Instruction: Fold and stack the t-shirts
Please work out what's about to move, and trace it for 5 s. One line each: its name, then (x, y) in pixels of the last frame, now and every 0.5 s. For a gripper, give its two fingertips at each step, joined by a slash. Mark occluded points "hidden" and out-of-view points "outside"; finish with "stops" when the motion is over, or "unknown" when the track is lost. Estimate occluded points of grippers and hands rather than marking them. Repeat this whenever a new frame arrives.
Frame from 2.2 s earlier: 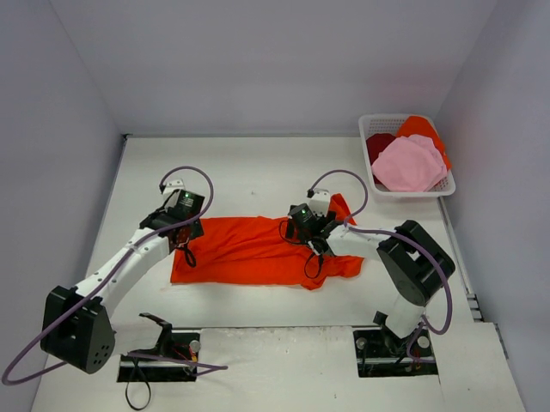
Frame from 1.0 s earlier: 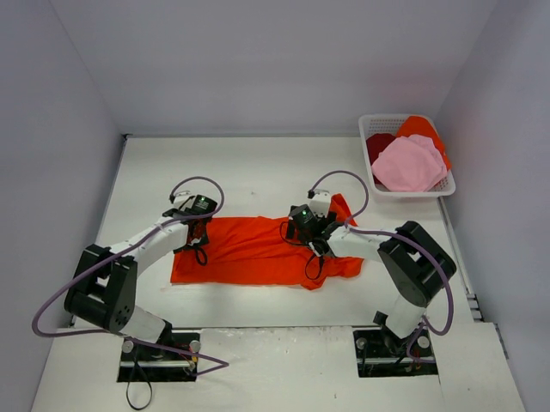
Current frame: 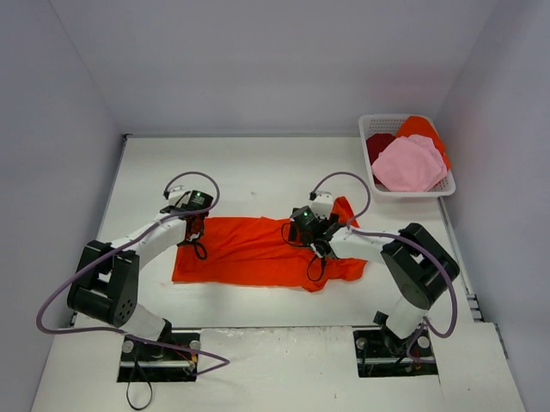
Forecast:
robot's left gripper: (182, 238)/(185, 237) (184, 230)/(186, 229) (186, 233)/(191, 230) (191, 242)/(194, 241) (190, 247)/(190, 247) (190, 230)/(190, 230) (184, 224)/(184, 224) (180, 223)/(180, 223) (172, 226)/(184, 220) (177, 219)/(198, 208) (219, 216)/(241, 207)

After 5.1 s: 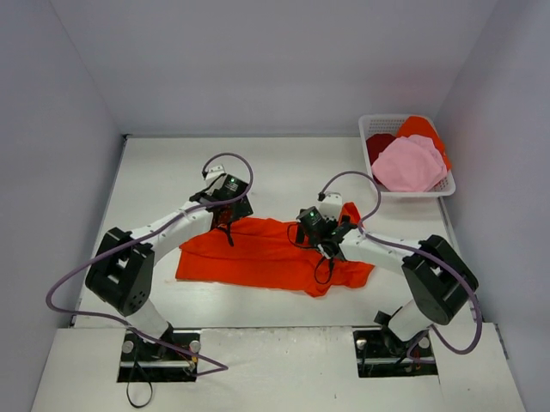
orange t-shirt: (276, 253) (277, 253) (267, 249) (254, 245) (253, 245) (253, 245) (253, 245) (251, 245) stops
robot's left gripper: (221, 218)/(243, 210) (230, 229)/(251, 220) (226, 231)/(247, 222) (203, 227)/(222, 215) (202, 228)/(221, 216) (199, 229)/(218, 217) (196, 230)/(215, 218) (193, 231)/(212, 219) (193, 232)/(212, 220) (190, 234)/(210, 221) (190, 236)/(209, 224)
robot's right gripper: (306, 236)/(332, 240) (314, 222)/(341, 228) (316, 223)/(342, 229) (318, 223)/(344, 230) (316, 225)/(332, 228) (334, 215)/(334, 215) (340, 208)/(343, 209) (339, 215)/(353, 219) (320, 226)/(334, 228) (299, 270)/(312, 270) (283, 291)/(295, 289)

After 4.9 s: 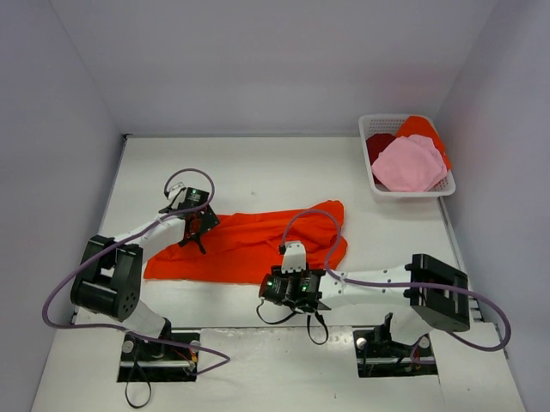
orange t-shirt: (248, 245) (248, 245) (248, 245) (248, 245) (248, 245) (248, 248) (251, 254) (253, 259) stops
robot's right gripper: (283, 291)/(295, 290) (285, 290)/(296, 289) (282, 286)/(290, 285) (286, 285)/(288, 285) (279, 280)/(279, 280) (276, 283)/(276, 283) (277, 287)/(277, 287) (275, 307)/(296, 300) (277, 304)/(305, 297) (289, 275)/(317, 274) (294, 260)/(318, 260)

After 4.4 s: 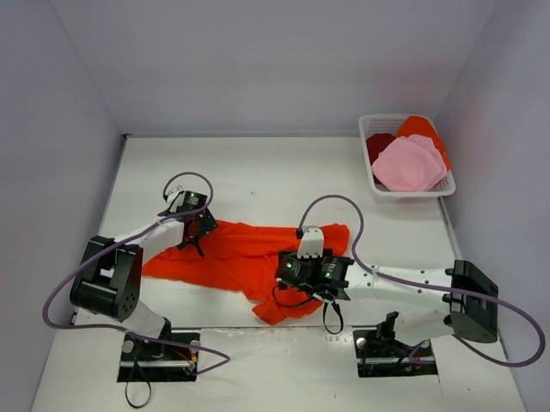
orange t-shirt: (253, 260) (252, 260) (251, 258) (247, 246) (241, 237) stops
robot's left gripper: (188, 239)/(208, 227) (187, 239)/(207, 227) (186, 235)/(205, 223) (187, 224)/(206, 211) (179, 225)/(197, 210) (178, 223)/(195, 209) (178, 213)/(195, 198) (178, 215)/(195, 201) (175, 211)/(192, 197) (162, 209)/(178, 194) (165, 209)/(181, 194)
robot's right gripper: (287, 278)/(314, 276) (294, 261)/(319, 262) (297, 259)/(321, 260) (297, 239)/(320, 239) (288, 222)/(310, 219) (289, 218)/(311, 214) (281, 228)/(304, 224) (276, 247)/(298, 243) (276, 252)/(298, 249) (278, 257)/(301, 254) (280, 257)/(303, 254)

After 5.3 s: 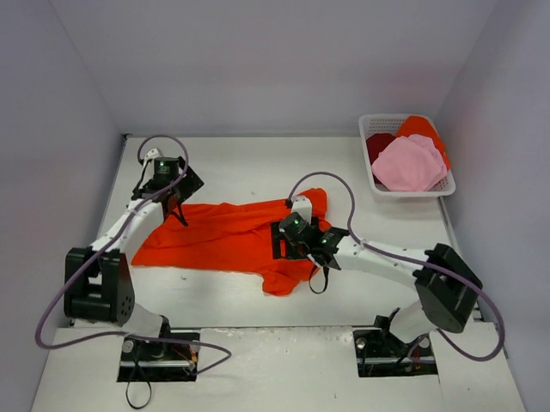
robot's left gripper: (178, 197)/(196, 182) (195, 217)/(214, 203) (216, 220)/(235, 208) (217, 219)/(235, 207) (217, 220)/(236, 209) (217, 220)/(236, 208) (224, 210)/(243, 199) (223, 210)/(241, 199) (210, 214)/(229, 203) (207, 217)/(226, 206) (204, 216)/(223, 205)
robot's right gripper: (276, 250)/(300, 247) (266, 279)/(290, 273) (266, 296)/(287, 291) (272, 297)/(291, 293) (278, 295)/(287, 293) (288, 296)/(288, 296) (292, 296)/(292, 296) (292, 297)/(292, 297) (286, 286)/(308, 283) (303, 248)/(323, 248) (300, 236)/(316, 236)

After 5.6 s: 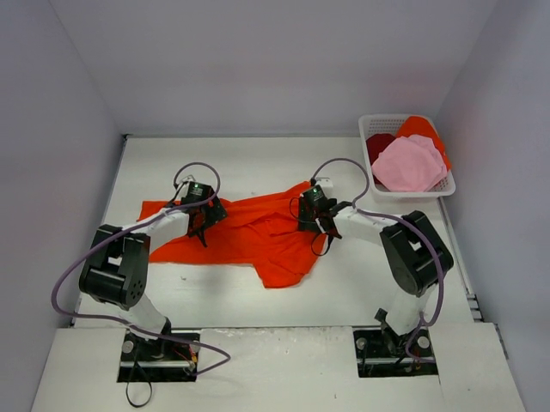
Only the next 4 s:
robot's left gripper: (202, 227)/(221, 215) (196, 224)/(215, 212) (191, 223)/(209, 210) stops
robot's right gripper: (305, 227)/(321, 227) (313, 223)/(329, 224) (319, 217)/(334, 218) (316, 213)/(332, 214) (308, 191)/(322, 192) (305, 205)/(307, 205) (302, 189)/(302, 189) (299, 178)/(299, 178) (297, 183)/(297, 183)

